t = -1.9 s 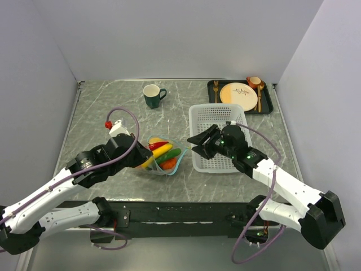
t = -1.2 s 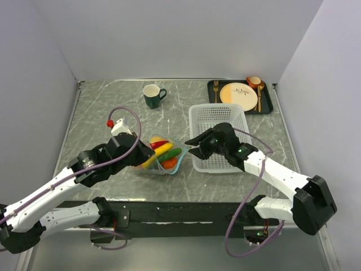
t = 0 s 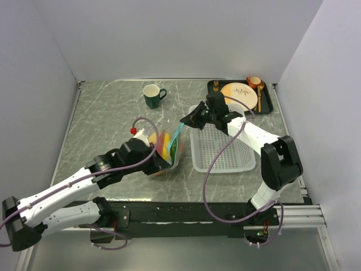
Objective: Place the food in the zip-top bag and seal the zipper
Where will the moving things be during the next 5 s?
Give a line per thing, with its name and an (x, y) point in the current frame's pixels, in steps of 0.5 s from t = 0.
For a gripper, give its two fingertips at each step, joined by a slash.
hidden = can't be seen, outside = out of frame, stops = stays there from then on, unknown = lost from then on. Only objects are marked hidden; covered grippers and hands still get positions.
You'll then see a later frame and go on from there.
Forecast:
clear zip-top bag of toy food: (166, 150) (170, 148) (175, 145) (174, 143) (174, 141) (175, 141) (175, 141) (175, 139) (175, 139) (164, 146) (154, 159)
robot's left gripper: (170, 166)/(170, 166) (171, 167)/(182, 164) (144, 134)/(162, 129) (160, 116)/(176, 115) (170, 109)/(181, 111) (175, 110)/(184, 112) (181, 110)/(188, 112) (185, 112)/(187, 113) (184, 114)/(184, 114) (135, 103)/(147, 100) (120, 113)/(134, 109)
robot's right gripper: (182, 121)/(182, 121) (183, 115)/(183, 115) (184, 115)/(185, 115) (184, 110)/(184, 111) (186, 112)/(187, 112) (189, 112)/(190, 112) (189, 112)/(190, 112) (191, 111)/(191, 111) (188, 112)/(188, 112) (159, 119)/(159, 119) (141, 133)/(141, 133)

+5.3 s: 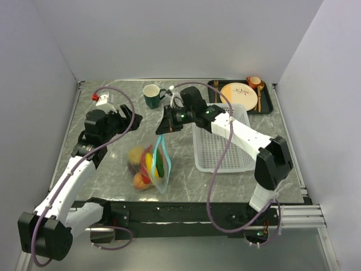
clear zip-top bag of toy food: (148, 166) (158, 159) (160, 156) (160, 155) stops
robot's left gripper: (128, 119)/(142, 117) (149, 118)/(159, 118) (160, 121)/(167, 123) (166, 125)/(170, 127) stops
robot's right gripper: (157, 132)/(157, 132) (168, 126)/(168, 126) (170, 124)/(171, 124) (170, 123)/(170, 123) (169, 121)/(172, 121) (173, 116)/(176, 117) (172, 117)/(176, 117) (172, 118)/(176, 118) stops

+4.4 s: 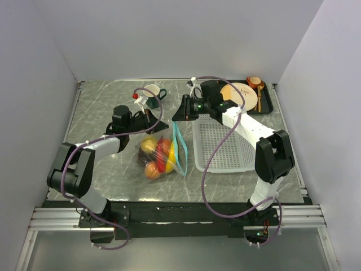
robot's left gripper: (169, 126)/(169, 126) (169, 126)/(169, 126) (169, 126)/(169, 126) (169, 126)/(169, 126) (168, 126)/(169, 126) (168, 117)/(172, 118) (171, 120)/(173, 121) (172, 123)/(172, 123) (173, 123)/(173, 123) (172, 121)/(172, 121) (171, 119)/(171, 119)

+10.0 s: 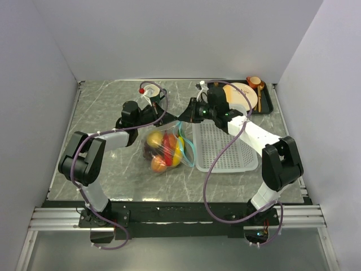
clear zip-top bag of toy food: (168, 148) (168, 147) (168, 147) (168, 146) (167, 144) (166, 140) (165, 138) (164, 137) stops
robot's left gripper: (177, 118)/(177, 118) (175, 116)/(175, 116) (174, 116)/(174, 116) (173, 116)/(174, 116) (171, 113)/(171, 113) (166, 108)/(166, 108) (164, 106)/(164, 106) (161, 105)/(161, 105) (157, 104)/(157, 104) stops
robot's right gripper: (179, 119)/(180, 119) (177, 117)/(178, 117) (176, 121)/(177, 121) (176, 123)/(176, 123) (176, 125)/(177, 125) (179, 132)/(180, 132) (182, 138)/(183, 138) (181, 145)/(182, 145) (182, 148)/(183, 147) (184, 151)/(185, 151) (186, 154)/(186, 154)

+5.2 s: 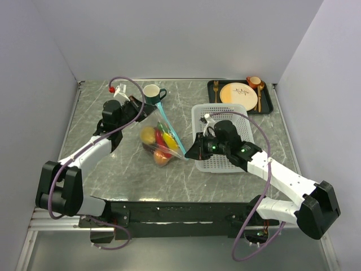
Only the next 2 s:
clear zip-top bag of toy food: (161, 138) (162, 142) (155, 144) (147, 161) (157, 166)
robot's left gripper: (156, 107)/(156, 107) (136, 106)/(148, 100) (114, 112)/(129, 102) (91, 119)/(108, 105) (108, 126)/(124, 115)
robot's right gripper: (185, 155)/(186, 155) (179, 149)/(180, 149) (154, 139)/(155, 139) (138, 139)/(139, 138) (180, 152)/(192, 151)

